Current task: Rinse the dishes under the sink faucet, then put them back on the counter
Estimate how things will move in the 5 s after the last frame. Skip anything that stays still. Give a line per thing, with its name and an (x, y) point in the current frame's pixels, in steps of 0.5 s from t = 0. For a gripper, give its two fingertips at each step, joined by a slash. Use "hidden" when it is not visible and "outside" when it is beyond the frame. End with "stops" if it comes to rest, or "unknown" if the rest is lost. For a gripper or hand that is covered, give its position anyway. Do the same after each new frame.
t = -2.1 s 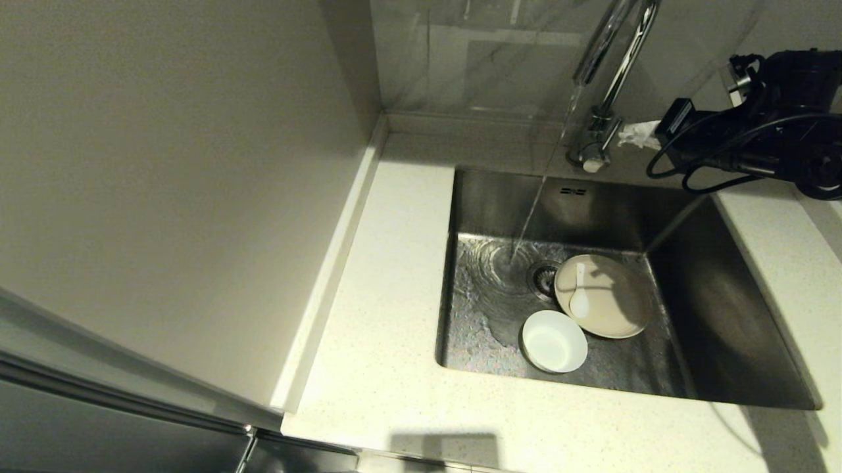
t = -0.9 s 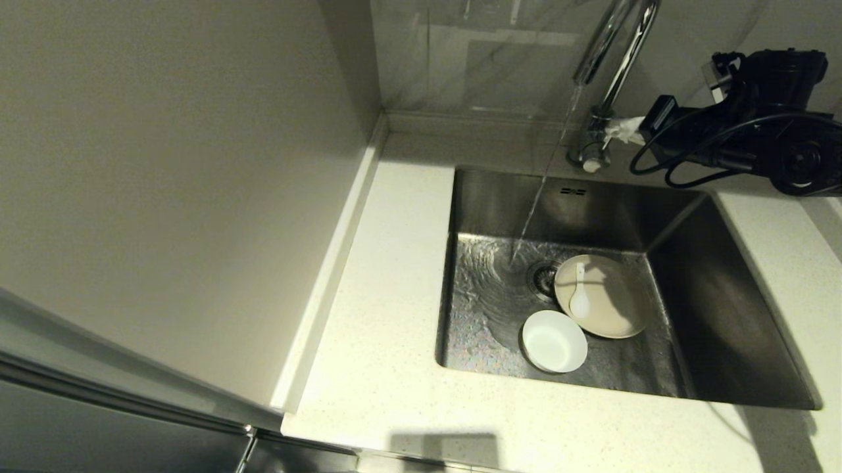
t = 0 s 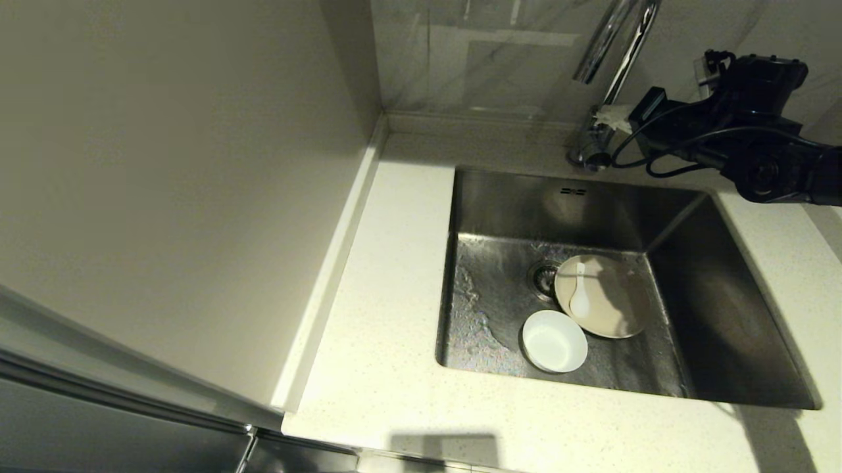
robot's right gripper: (607, 111)/(607, 111) (602, 114)/(602, 115) (605, 112)/(605, 113) (625, 143)/(625, 144) (665, 257)/(666, 257) (665, 286)/(667, 286) (661, 287)/(662, 287) (647, 282)/(648, 282) (622, 296)/(626, 294) (590, 324)/(617, 309) (573, 324)/(607, 306)

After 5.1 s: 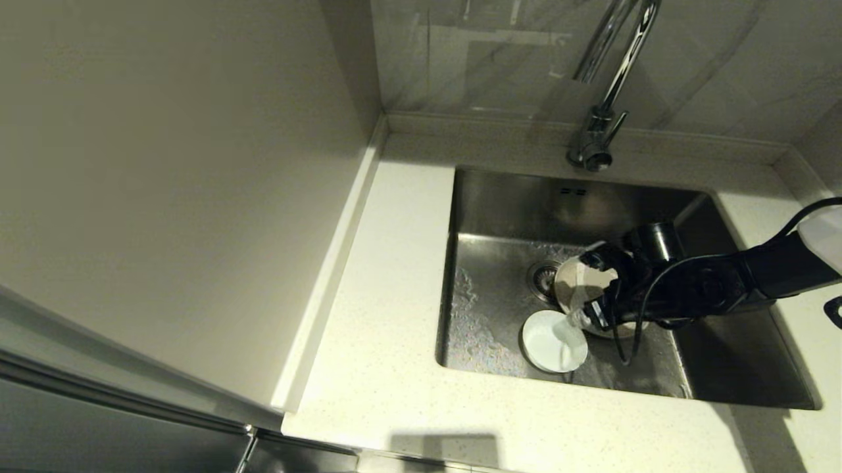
white bowl: (554, 342) (554, 342) (554, 342) (552, 334) (551, 326) (551, 315) stops
robot's right gripper: (570, 317)/(605, 300) (563, 317)/(602, 302) (556, 331)/(595, 314) (558, 326)/(585, 314) (574, 315)/(575, 314) (577, 304)/(578, 304) (590, 273)/(591, 273) (613, 267)/(614, 266) (608, 287)/(636, 276) (580, 302)/(617, 285) (559, 307)/(597, 290)

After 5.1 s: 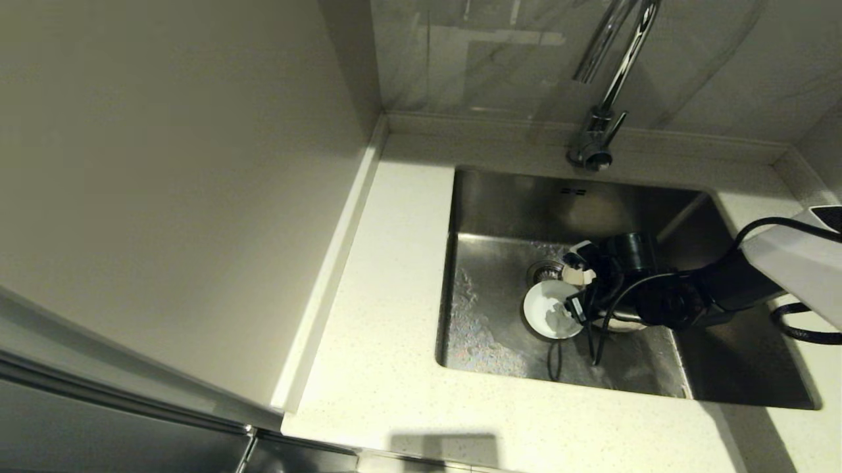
white bowl: (555, 310) (555, 310) (559, 304) (626, 234) (692, 164) (806, 56) (812, 71) (836, 193) hidden hidden hidden
robot's right gripper: (557, 306)/(596, 289) (563, 304)/(588, 294) (584, 291)/(585, 291) (619, 270)/(621, 270) (730, 154)/(732, 153) outside outside outside outside outside outside

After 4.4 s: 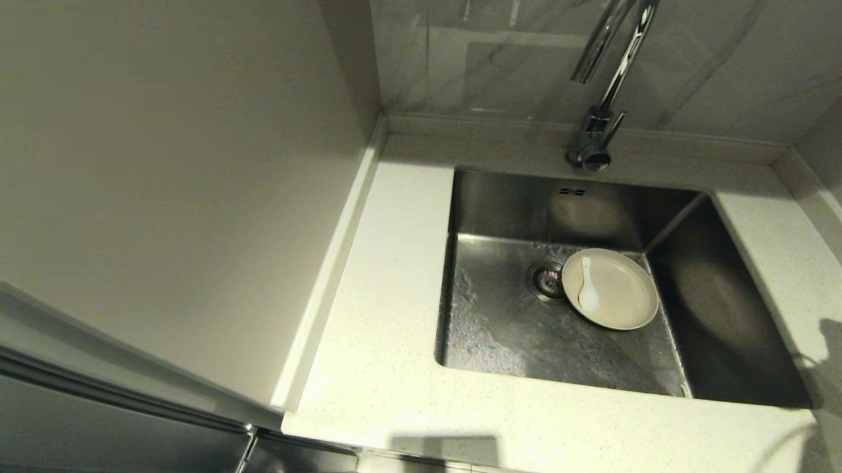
robot's right gripper: outside outside outside outside (835, 254)/outside (817, 217)/outside (694, 199)/(769, 193) (632, 254)/(697, 240) (612, 277)/(674, 266) (563, 274)/(615, 284) (565, 272)/(613, 284)

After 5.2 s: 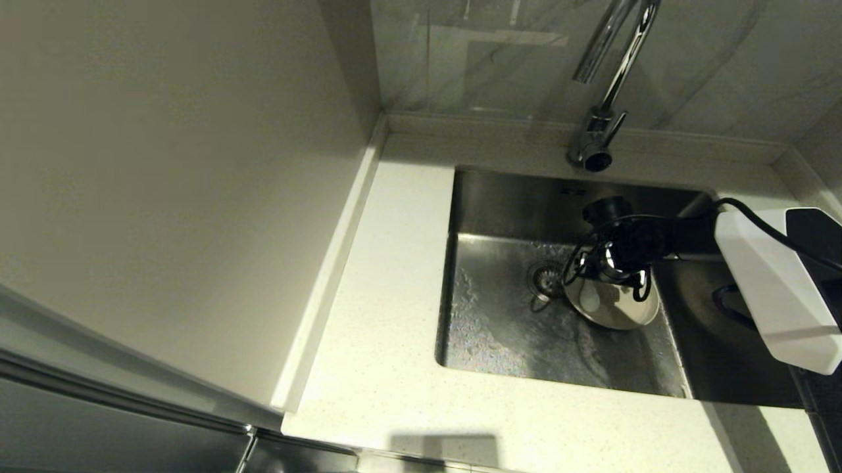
white soup spoon: (588, 286) (588, 286) (588, 286) (590, 287) (597, 292) (604, 296) stops
robot's right gripper: (577, 271)/(625, 280) (579, 275)/(627, 284) (577, 280)/(625, 288) (576, 285)/(623, 292) (578, 286)/(619, 291) (598, 287)/(601, 287) (608, 278)/(609, 278) (625, 273)/(641, 276) (615, 286)/(653, 295) (604, 294)/(647, 310) (595, 293)/(638, 310)

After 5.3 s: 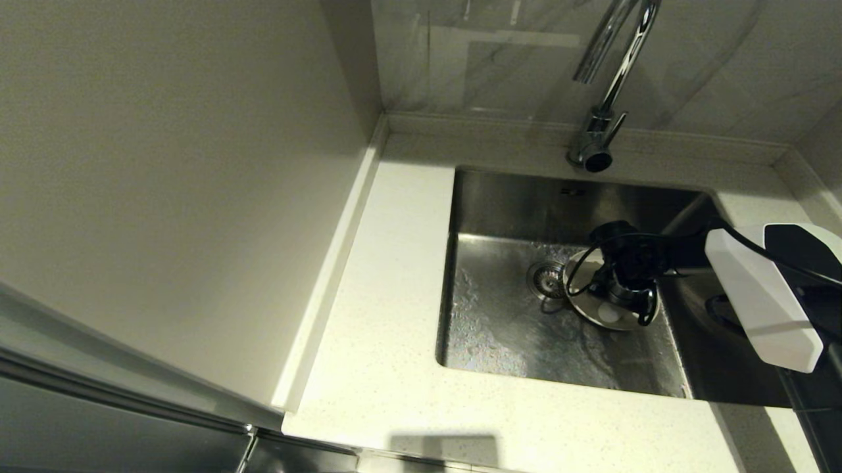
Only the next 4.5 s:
white soup spoon: (609, 298) (612, 304) (621, 293) (638, 280) (681, 240) (769, 192) (829, 187) (836, 225) (830, 258) (823, 263)
robot's right gripper: (602, 296)/(631, 308) (617, 302)/(618, 303) (625, 289)/(626, 290) (647, 250)/(649, 250) (668, 236)/(670, 236) (773, 167)/(776, 168) (841, 145)/outside outside outside (833, 213)/(835, 213)

